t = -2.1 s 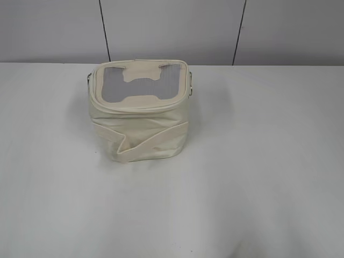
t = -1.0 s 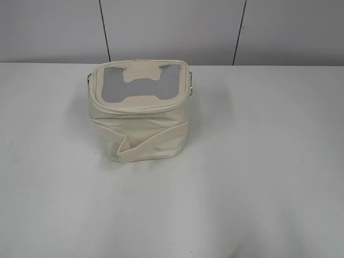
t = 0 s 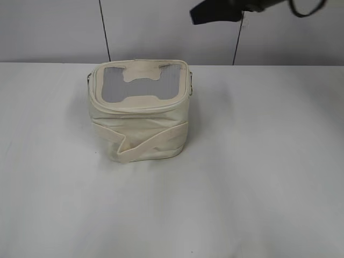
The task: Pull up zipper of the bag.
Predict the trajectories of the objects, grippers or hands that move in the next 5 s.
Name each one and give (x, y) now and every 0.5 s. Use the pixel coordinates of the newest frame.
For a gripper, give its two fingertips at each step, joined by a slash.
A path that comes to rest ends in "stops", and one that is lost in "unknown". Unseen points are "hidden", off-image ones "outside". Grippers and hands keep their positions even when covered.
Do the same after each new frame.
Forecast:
robot's left gripper: outside outside outside outside outside (7, 53)/(18, 54) (48, 79)/(55, 85) (77, 87)/(83, 101) (83, 78)/(91, 94) (84, 85)/(92, 101) (85, 82)/(93, 98)
robot's right gripper: (190, 19)/(203, 12) (118, 46)/(129, 40) (116, 69)/(124, 64) (115, 65)/(123, 60) (113, 71)/(122, 66) (116, 70)/(118, 69) stops

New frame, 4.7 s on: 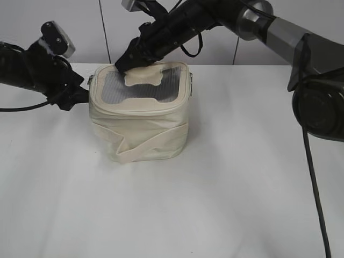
metal ring zipper pull: (89, 87) (90, 86) (91, 85) (91, 83) (91, 83) (91, 83) (84, 93) (82, 109) (123, 127) (140, 133) (139, 132)
robot's left gripper: (85, 81)/(94, 97) (87, 89)/(93, 106) (87, 80)/(96, 94) (84, 74)/(96, 87) (87, 75)/(97, 86) (95, 86)/(95, 86) (76, 95)/(76, 95) (81, 118)/(81, 118) (125, 148)/(125, 148) (154, 154)/(155, 155) (115, 125)/(130, 135)
robot's right gripper: (119, 69)/(120, 68) (119, 69)/(120, 68) (120, 69)/(121, 68) (120, 69)/(121, 68) (120, 69)/(121, 68) (120, 69)/(121, 68) (120, 69)/(121, 68) (118, 69)/(119, 69) (119, 69)/(120, 69) (118, 70)/(121, 70) (172, 41)/(183, 45)

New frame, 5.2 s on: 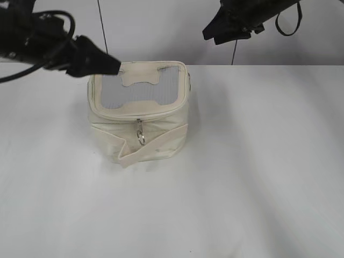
cream fabric bag with mesh lid: (139, 111) (139, 111) (139, 111) (140, 111) (140, 111) (141, 111) (141, 111) (141, 112) (142, 113) (145, 114) (144, 114)
metal ring zipper pull: (140, 133) (142, 133) (144, 132) (146, 130) (146, 131) (147, 131) (148, 131) (148, 131) (140, 132) (157, 135) (157, 135)
metal ring zipper pull: (190, 84) (190, 84) (189, 85) (189, 85) (190, 85) (191, 85) (195, 90) (201, 100) (148, 129) (164, 133) (165, 132)
robot's left gripper: (105, 63)/(119, 69) (146, 41)/(154, 47) (143, 69)/(149, 75) (143, 73)/(144, 73) (144, 72)/(144, 73) (146, 73)/(146, 74) (146, 73)/(147, 73) (146, 72)/(147, 73) (154, 74)/(155, 75) (149, 67)/(151, 68) (105, 32)/(109, 32)
robot's right gripper: (202, 37)/(212, 42) (212, 74)/(221, 77) (211, 78)/(225, 79) (197, 92)/(215, 87) (184, 93)/(200, 87) (186, 84)/(188, 83) (190, 98)/(190, 98) (206, 112)/(206, 112) (129, 150)/(130, 150) (163, 141)/(184, 133) (255, 160)/(281, 156)

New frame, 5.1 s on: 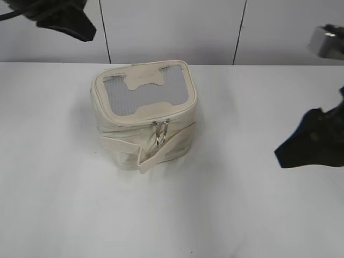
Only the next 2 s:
robot's left gripper: (88, 35)/(91, 35) outside outside stops
robot's right gripper: (282, 161)/(311, 155) outside outside stops

